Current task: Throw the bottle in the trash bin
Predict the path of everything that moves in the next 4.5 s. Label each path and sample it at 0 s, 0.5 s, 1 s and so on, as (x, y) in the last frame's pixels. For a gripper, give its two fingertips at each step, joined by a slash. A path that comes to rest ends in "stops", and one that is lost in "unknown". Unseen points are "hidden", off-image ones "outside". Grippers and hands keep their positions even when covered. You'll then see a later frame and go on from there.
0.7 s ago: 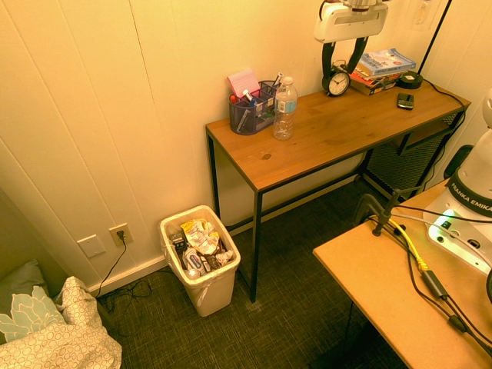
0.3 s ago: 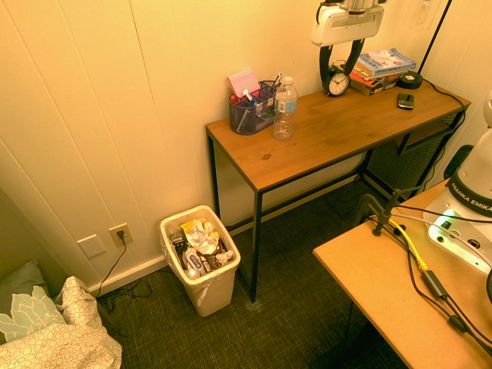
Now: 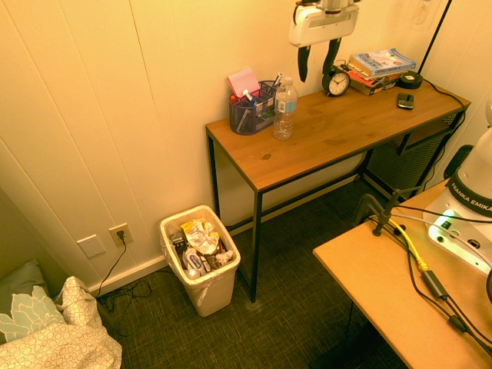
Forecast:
clear plastic water bottle: (285, 109) (285, 109) (285, 109) (285, 109) (284, 108) (260, 109) (224, 138) (201, 170) (199, 204) (203, 253)
robot gripper: (303, 82)/(325, 76) (292, 89)/(313, 83) (280, 96)/(300, 90) (279, 97)/(293, 93) (281, 94)/(291, 91) (257, 94)/(267, 90) (218, 124)/(226, 119) (191, 156)/(200, 150) (183, 162)/(196, 155) (179, 160)/(199, 150)

